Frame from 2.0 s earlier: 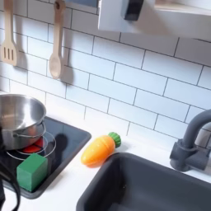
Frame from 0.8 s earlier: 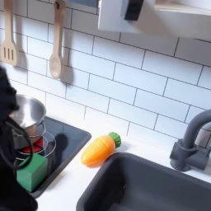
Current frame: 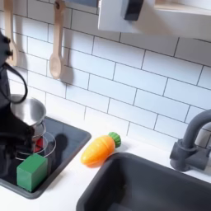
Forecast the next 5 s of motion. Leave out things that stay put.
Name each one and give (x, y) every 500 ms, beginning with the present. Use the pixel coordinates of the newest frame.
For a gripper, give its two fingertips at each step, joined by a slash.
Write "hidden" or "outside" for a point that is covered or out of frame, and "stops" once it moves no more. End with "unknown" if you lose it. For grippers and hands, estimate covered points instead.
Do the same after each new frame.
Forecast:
gripper: outside/(6, 163) (10, 123)/(10, 123) (23, 86)/(23, 86) (29, 50)/(29, 50) (27, 22)/(27, 22) (23, 7)/(23, 7) outside outside outside outside outside

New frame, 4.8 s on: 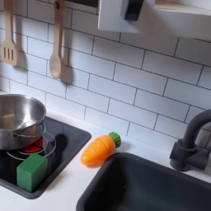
gripper: outside outside outside outside (25, 12)/(25, 12) (31, 44)/(31, 44) (17, 67)/(38, 70) (10, 88)/(46, 96) (28, 114)/(66, 125) (66, 141)/(107, 158) (103, 153)/(147, 174)

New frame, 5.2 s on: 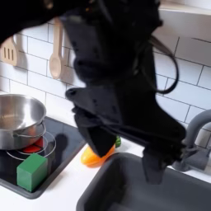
white cabinet door with black handle: (157, 16) (157, 16) (157, 16) (157, 16) (157, 16) (157, 15) (158, 13) (158, 12) (159, 10) (160, 10) (161, 9)
gripper: (118, 148)/(163, 169) (142, 131)/(187, 150) (156, 119)/(200, 136) (162, 115)/(205, 131) (167, 109)/(209, 124) (161, 100)/(202, 113) (152, 90)/(192, 100) (149, 77)/(187, 85) (147, 69)/(183, 74) (120, 51)/(153, 54) (121, 53)/(154, 56)

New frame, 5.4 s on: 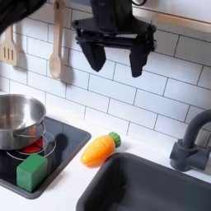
gripper: (108, 63)/(142, 67) (86, 77)/(120, 82) (54, 101)/(88, 107) (38, 109)/(70, 117) (22, 128)/(52, 138) (12, 148)/(41, 160) (6, 163)/(34, 175) (7, 172)/(34, 184) (10, 172)/(36, 184) (14, 166)/(38, 178) (23, 170)/(36, 176)

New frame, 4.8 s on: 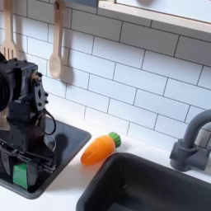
green block: (27, 171) (28, 165) (22, 135) (16, 106) (13, 96) (7, 109) (2, 123) stops
gripper: (21, 169)/(35, 176) (22, 161)/(35, 166) (18, 126)/(32, 130) (13, 100)/(27, 103) (10, 92)/(24, 95) (7, 93)/(22, 96) outside/(24, 97) outside/(23, 105) outside/(23, 111) outside/(22, 116) outside/(22, 117)

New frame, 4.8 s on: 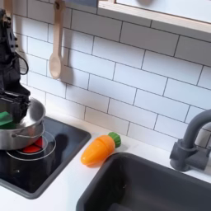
green block: (3, 123) (3, 123) (5, 126) (8, 130) (12, 134) (15, 138) (18, 141) (22, 144) stops
steel pot: (12, 121) (12, 122) (15, 124) (18, 128) (22, 132) (25, 135) (28, 139) (32, 142) stops
gripper: outside/(22, 116) (7, 113)/(28, 122) (13, 120)/(35, 128) (16, 122)/(38, 130) (21, 125)/(43, 134) (25, 129)/(48, 138) (32, 133)/(55, 143) (35, 136)/(57, 146) (30, 121)/(53, 131) (15, 110)/(39, 119) outside/(23, 116)

